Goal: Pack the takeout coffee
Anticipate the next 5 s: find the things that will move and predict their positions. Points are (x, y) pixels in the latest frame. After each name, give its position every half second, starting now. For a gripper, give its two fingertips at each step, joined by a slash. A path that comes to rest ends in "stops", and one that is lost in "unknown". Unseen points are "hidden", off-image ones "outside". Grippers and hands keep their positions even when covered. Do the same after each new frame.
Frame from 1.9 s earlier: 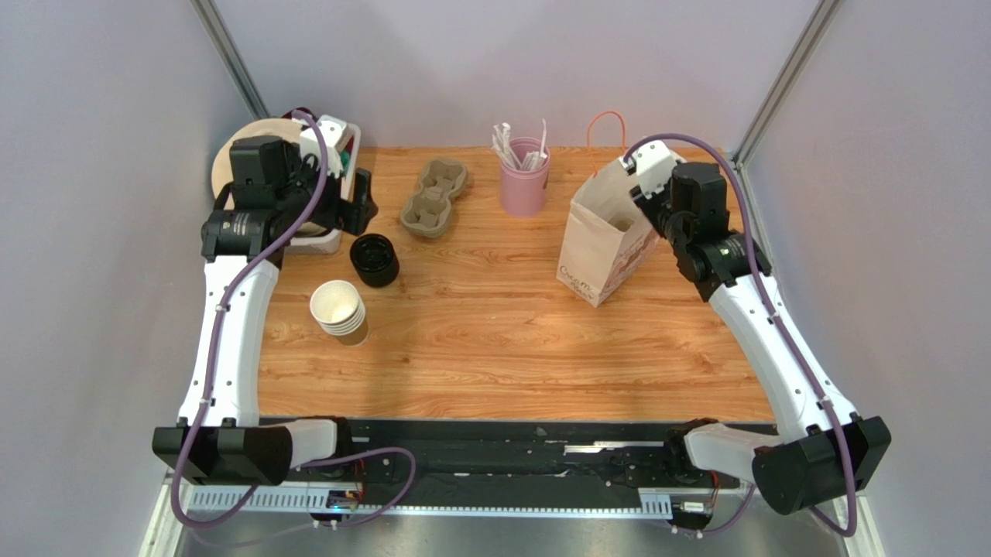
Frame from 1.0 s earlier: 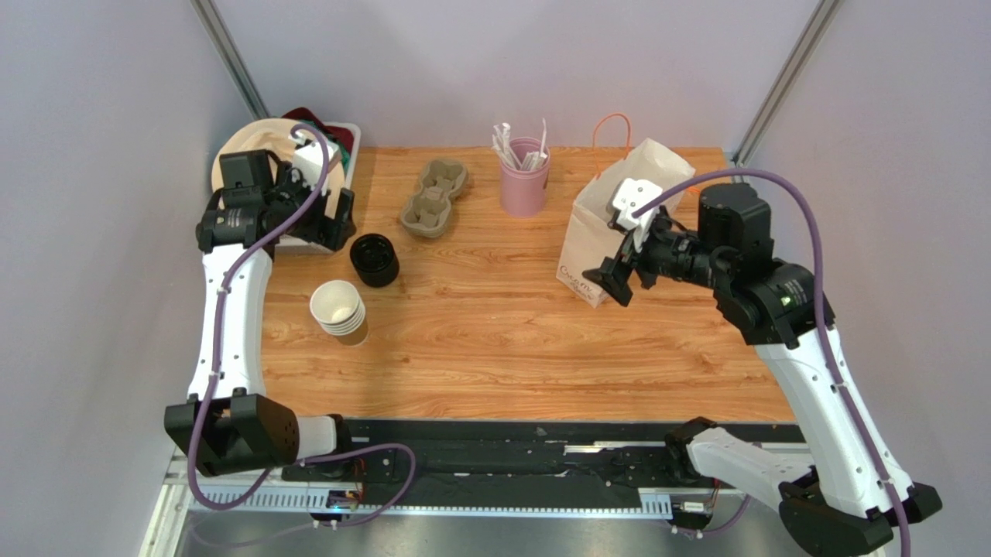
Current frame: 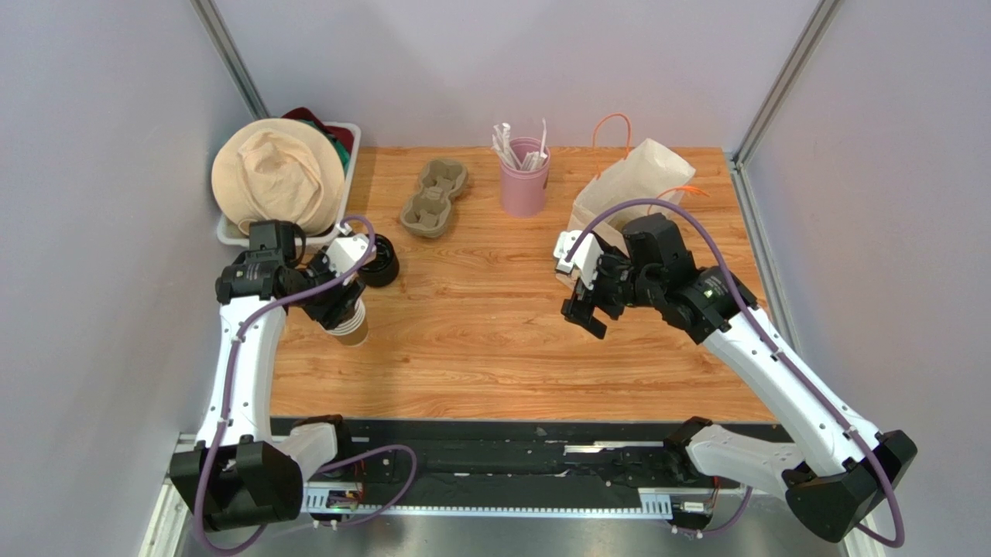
brown paper cup: (338, 308) (338, 308) (338, 308) (338, 305) (336, 299) (362, 288) (412, 276) (471, 300) (513, 323) (521, 332) (523, 328)
robot's left gripper: (336, 297)/(353, 315) (341, 309)/(353, 322) (345, 315)/(349, 320) (346, 315)/(347, 315) (343, 304)/(343, 304) (332, 265)/(332, 265) (397, 273)/(397, 273) (478, 308)/(478, 308) (516, 330)/(516, 330) (525, 348)/(525, 348) (526, 341)/(525, 353)
robot's right gripper: (566, 319)/(581, 274) (565, 320)/(580, 275) (565, 319)/(580, 275) (565, 318)/(580, 274) (565, 319)/(580, 275) (567, 311)/(586, 267) (602, 255)/(639, 217) (634, 239)/(680, 206) (635, 247)/(680, 215) stops

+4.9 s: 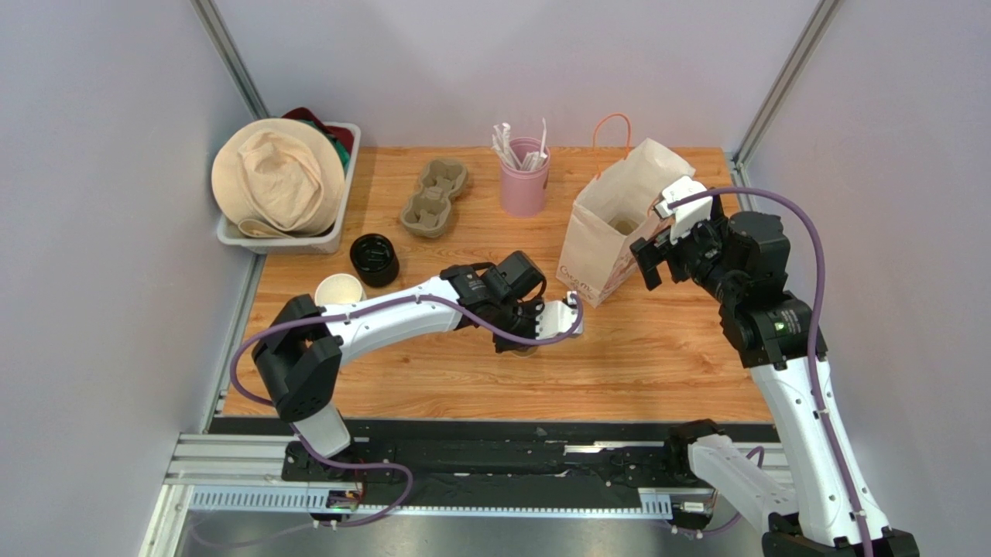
black cup lid: (372, 255) (372, 255) (372, 255) (372, 255) (372, 255) (372, 255) (371, 255) (370, 254) (368, 250) (370, 245) (398, 208)
robot's left gripper: (526, 344)/(526, 351) (516, 304)/(515, 347) (393, 199)/(419, 238) (363, 219)/(380, 245) (357, 227)/(372, 250) (358, 235)/(370, 253) (360, 236)/(367, 247) (362, 239)/(365, 242) (358, 234)/(360, 237) (360, 235)/(361, 237) (388, 182)/(389, 185)
robot's right gripper: (634, 250)/(679, 219) (632, 251)/(677, 219) (627, 252)/(670, 220) (624, 256)/(666, 223) (622, 257)/(663, 224) (621, 257)/(662, 224) (620, 259)/(661, 227) (620, 259)/(661, 227) (620, 259)/(661, 227) (619, 260)/(659, 227) (591, 229)/(621, 185)

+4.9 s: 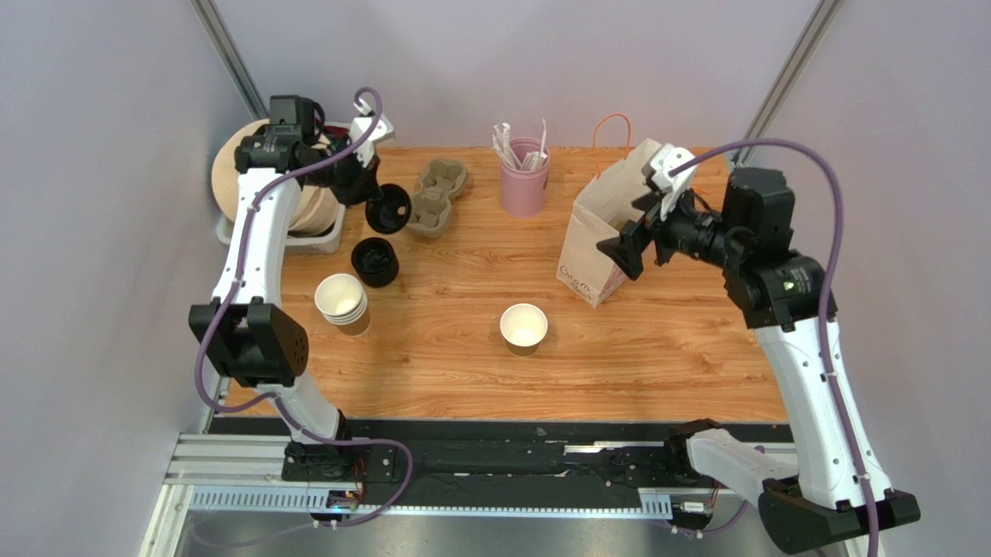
black cup lid: (389, 207) (438, 213) (460, 201) (472, 205) (477, 205) (476, 203) (475, 203) (475, 203) (474, 203) (485, 190) (503, 241)
robot's left gripper: (379, 193)/(381, 195) (433, 188)/(434, 191) (456, 175)/(456, 178) (470, 180)/(471, 182) (475, 180)/(476, 183) (477, 179)/(477, 182) (478, 179)/(478, 182) (477, 179)/(478, 182) (475, 175)/(477, 182) (444, 145)/(457, 175) (370, 147)/(394, 169)
robot's right gripper: (598, 245)/(632, 205) (550, 193)/(554, 161) (517, 202)/(506, 183) (502, 209)/(492, 197) (496, 211)/(490, 205) (489, 208)/(485, 205) (487, 206)/(485, 204) (486, 204)/(485, 203) (484, 205)/(484, 205) (491, 198)/(491, 198) (509, 252)/(509, 251)

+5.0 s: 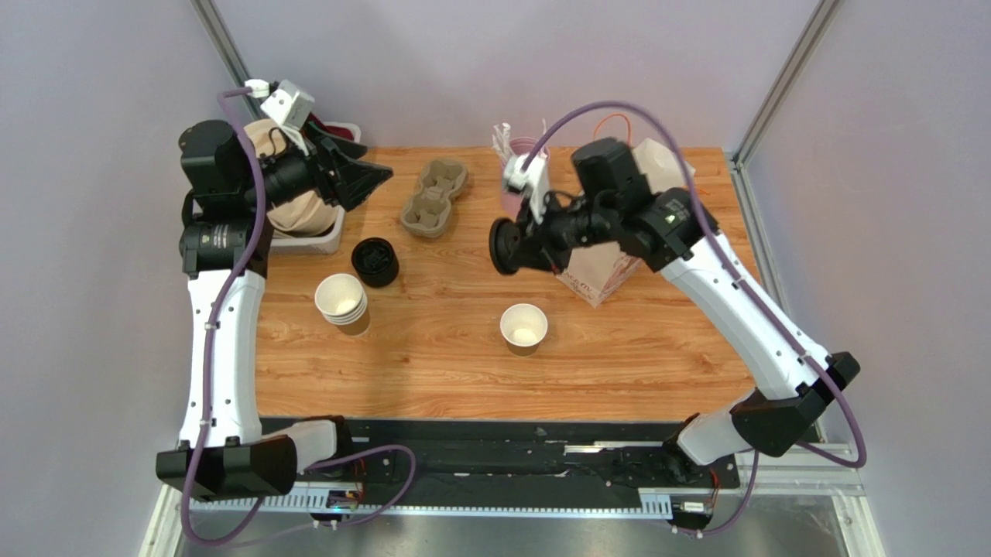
black cup lid: (505, 246) (526, 313) (519, 320) (514, 324) (518, 325) stops
robot's left gripper: (365, 148)/(390, 169) (309, 160)/(340, 170) (306, 166)/(339, 177) stops
robot's right gripper: (509, 261)/(509, 261) (546, 326)/(546, 326) (529, 333)/(529, 333) (514, 335)/(514, 335) (522, 341)/(522, 340) (527, 337)/(527, 337) (527, 340)/(527, 339) (527, 341)/(527, 339) (526, 344)/(526, 337) (525, 339)/(525, 329) (527, 336)/(527, 326)

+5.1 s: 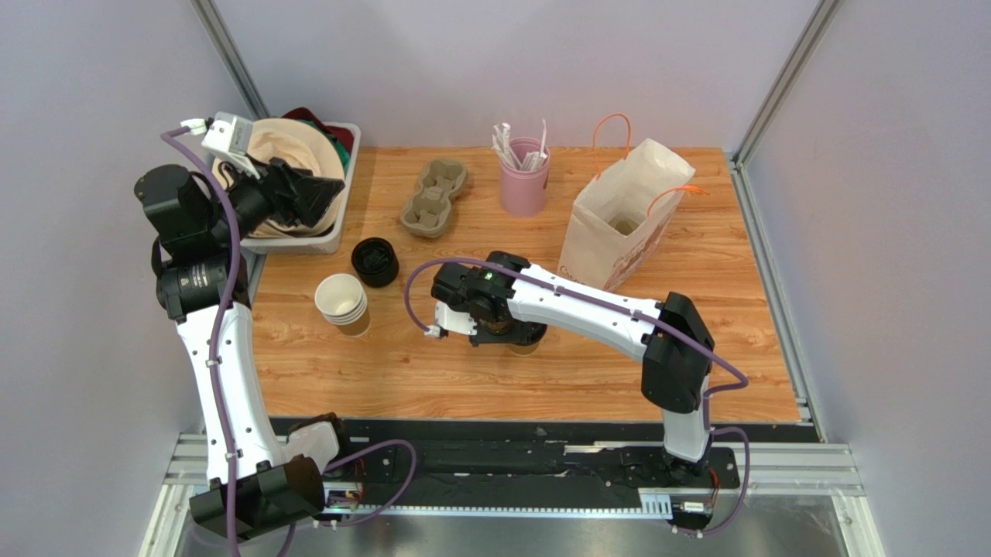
robot's left gripper: (310, 172)/(340, 180) (311, 173)/(341, 182) (339, 178)/(372, 193) (443, 236)/(469, 256) (485, 296)/(508, 314) (499, 301)/(522, 316) (503, 308)/(523, 322) stops
robot's right gripper: (527, 335)/(527, 325) (523, 328)/(524, 317) (557, 287)/(574, 248) (574, 313)/(598, 284) (568, 306)/(595, 283) (571, 308)/(598, 285) (572, 308)/(598, 286) (567, 314)/(591, 291) (555, 335)/(575, 317) (550, 318)/(561, 314) (544, 317)/(553, 314)

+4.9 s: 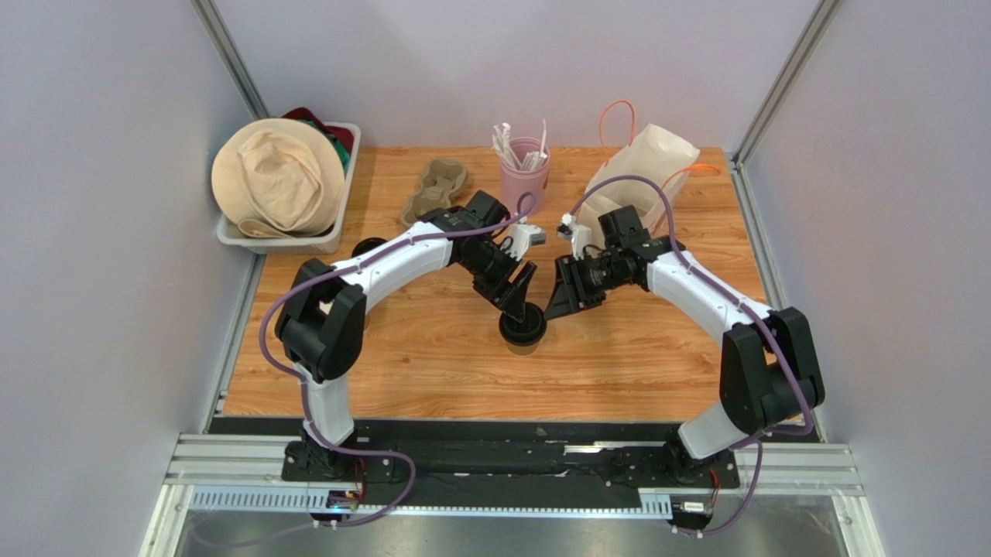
robot's right gripper: (544, 317)/(554, 315) (540, 319)/(549, 316) (541, 320)/(548, 317) (540, 320)/(547, 318) (539, 322)/(547, 318) (539, 317)/(549, 313) (549, 329)/(559, 313) (559, 349)/(561, 324) (537, 356)/(533, 342) (526, 346)/(523, 337) (523, 342)/(522, 338)

